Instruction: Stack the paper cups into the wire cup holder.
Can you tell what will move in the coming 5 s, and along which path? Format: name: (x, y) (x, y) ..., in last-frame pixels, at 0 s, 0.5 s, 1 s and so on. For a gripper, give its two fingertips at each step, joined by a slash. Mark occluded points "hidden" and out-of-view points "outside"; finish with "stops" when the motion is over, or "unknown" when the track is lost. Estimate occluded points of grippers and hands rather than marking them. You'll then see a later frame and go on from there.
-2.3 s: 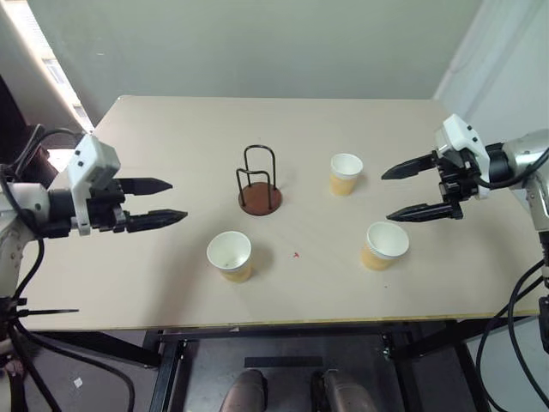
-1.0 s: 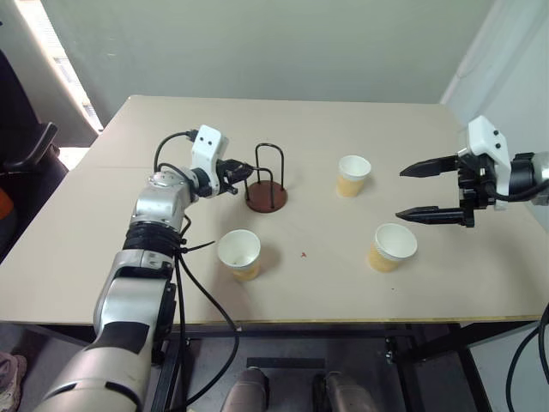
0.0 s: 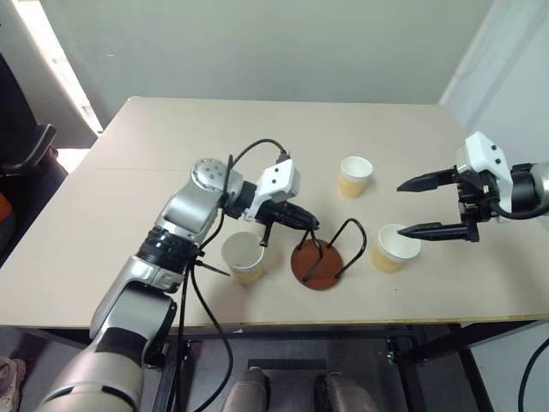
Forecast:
wire cup holder with wooden base: (324, 256) (323, 253) (321, 253) (319, 251) (318, 250) (315, 251) (313, 251) stops
yellow and white paper cup: (395, 248) (394, 248) (393, 248) (392, 248) (389, 242) (352, 207) (323, 206) (315, 239) (317, 244) stops
yellow and white paper cup: (354, 177) (353, 177) (352, 176) (351, 176) (349, 175) (346, 175) (345, 175) (344, 175) (343, 174) stops
yellow and white paper cup: (244, 257) (243, 258) (242, 259) (241, 259) (239, 258) (235, 259) (233, 260) stops
left gripper: (319, 224)/(317, 227) (310, 210)/(307, 226) (297, 195)/(294, 226) (271, 195)/(271, 235) (242, 191)/(248, 231) (238, 189)/(245, 228) (241, 193)/(248, 232) (238, 197)/(247, 235) (240, 171)/(254, 206) (248, 163)/(265, 195) (238, 161)/(257, 194)
right gripper: (396, 190)/(397, 232) (395, 207)/(399, 250) (392, 225)/(399, 269) (390, 243)/(394, 276) (390, 245)/(389, 259) (359, 212)/(357, 220) (334, 200)/(335, 211) (326, 213)/(332, 228) (339, 156)/(338, 189) (338, 159)/(338, 185) (335, 171)/(335, 180)

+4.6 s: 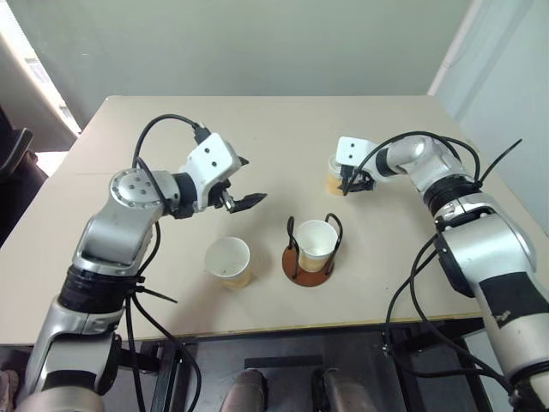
yellow and white paper cup: (342, 174) (340, 172) (324, 118) (313, 208) (312, 213) (308, 235) (307, 240) (307, 240) (315, 240) (317, 240) (320, 242)
yellow and white paper cup: (229, 262) (229, 262) (227, 265) (223, 264) (223, 264) (223, 264) (222, 264) (223, 264) (247, 193) (301, 201) (315, 219)
left gripper: (250, 162)/(268, 194) (235, 161)/(254, 194) (233, 179)/(247, 217) (238, 202)/(246, 242) (234, 205)/(243, 244) (224, 204)/(234, 241) (224, 214)/(225, 250) (229, 234)/(231, 245) (250, 166)/(250, 170) (308, 172)/(310, 178) (327, 193)/(326, 201)
right gripper: (337, 163)/(338, 187) (335, 173)/(335, 179) (350, 120)/(347, 128) (329, 209)/(329, 216) (326, 214)/(327, 221) (309, 202)/(332, 243) (307, 184)/(326, 238) (315, 175)/(326, 229) (361, 169)/(368, 220) (393, 174)/(395, 223) (401, 174)/(399, 223)

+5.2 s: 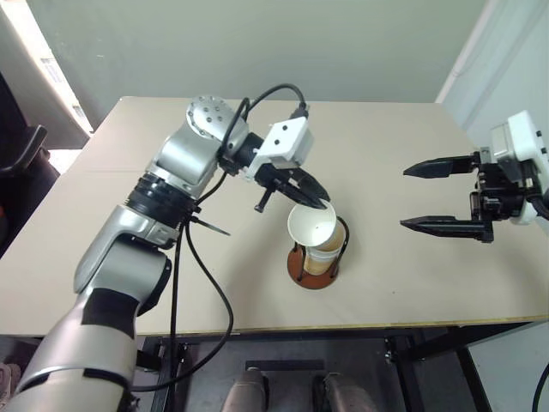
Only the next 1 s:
yellow and white paper cup: (316, 226) (317, 231) (317, 238)
left gripper: (330, 200)/(327, 209) (290, 200)/(285, 225) (229, 202)/(229, 237)
right gripper: (402, 173)/(400, 222) (393, 178)/(392, 223) (382, 184)/(384, 224)

